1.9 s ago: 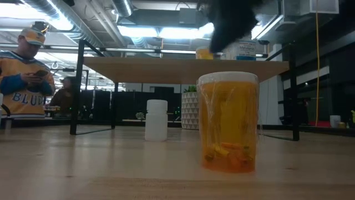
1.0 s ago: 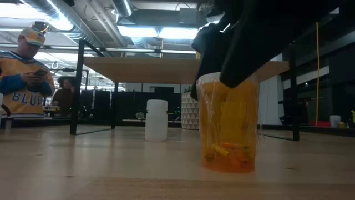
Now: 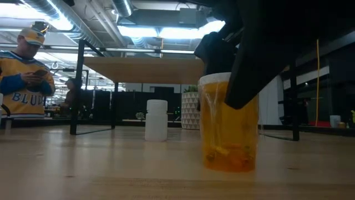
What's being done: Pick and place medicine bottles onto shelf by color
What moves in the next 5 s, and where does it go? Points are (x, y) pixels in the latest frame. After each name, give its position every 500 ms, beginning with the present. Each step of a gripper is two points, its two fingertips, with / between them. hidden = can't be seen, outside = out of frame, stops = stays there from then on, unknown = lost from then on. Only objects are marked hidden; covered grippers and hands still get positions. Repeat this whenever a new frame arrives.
amber pill bottle with taped white cap: (229, 122) (225, 121) (231, 11) (217, 7) (205, 4) hidden (211, 12) (211, 35) (210, 48) (211, 49) (210, 45)
robot's right gripper: (220, 119)/(198, 119) (216, 117)/(199, 118) (226, 6)/(206, 27) outside outside/(204, 6) outside outside (203, 31)/(204, 39) (204, 44)/(205, 50) (204, 45)/(205, 51) (206, 39)/(208, 46)

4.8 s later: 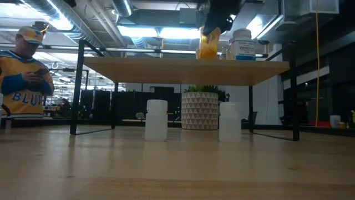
amber pill bottle with taped white cap: (209, 43) (211, 47) (211, 50) (211, 50) (211, 50) (211, 50) (211, 50) stops
robot's left gripper: (75, 7)/(75, 7) (75, 7)/(75, 7) (75, 7)/(75, 7) (75, 7)/(75, 7) (75, 7)/(75, 7) (75, 7)/(75, 7) (75, 7)/(75, 7) (75, 7)/(75, 7) (70, 2)/(70, 2) outside outside
robot's right gripper: (203, 37)/(205, 45) (204, 42)/(206, 48) (203, 42)/(206, 51) (194, 13)/(199, 28) (212, 2)/(210, 16) (220, 41)/(220, 43) (215, 43)/(215, 44) (212, 36)/(212, 39) outside outside outside

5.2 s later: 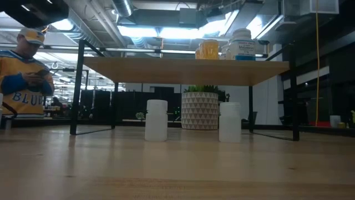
robot's left gripper: outside outside (53, 70)/(17, 52) (51, 71)/(7, 50) (51, 73)/(2, 53) (59, 69)/(12, 46) (15, 21)/outside outside outside outside outside

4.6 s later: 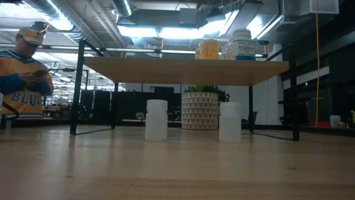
robot's left gripper: outside outside outside outside outside outside outside outside (112, 14)/outside (199, 25)/(202, 13) (211, 25)/(215, 14)

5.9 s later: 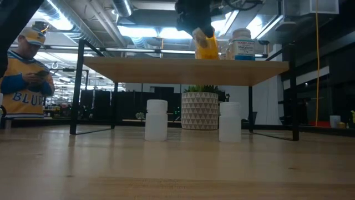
amber pill bottle with white cap: (206, 44) (209, 44) (207, 46) (207, 46) (207, 46) (209, 47) (211, 47) (216, 47) stops
amber pill bottle with white cap: (204, 58) (203, 59) (203, 59) (203, 59) (203, 59) (203, 59) (203, 59) (203, 59) (204, 59) (207, 59) (211, 59)
robot's left gripper: (204, 48)/(208, 42) (206, 48)/(212, 40) (211, 23)/(218, 11) (174, 38)/(176, 31) (191, 52)/(194, 48) (193, 54)/(198, 50) (187, 55)/(192, 54) (196, 52)/(202, 51) (185, 55)/(189, 57) (193, 56)/(199, 56) (184, 58)/(189, 59)

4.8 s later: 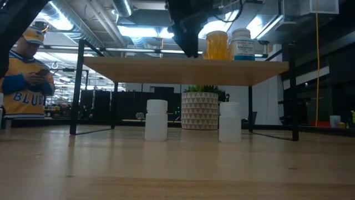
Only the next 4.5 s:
amber pill bottle with white cap: (217, 47) (218, 47) (224, 46) stops
robot's left gripper: (189, 57)/(195, 58) (191, 55)/(196, 53) (202, 50)/(208, 47) (164, 43)/(167, 40) (127, 9)/outside (70, 5)/outside outside outside outside outside

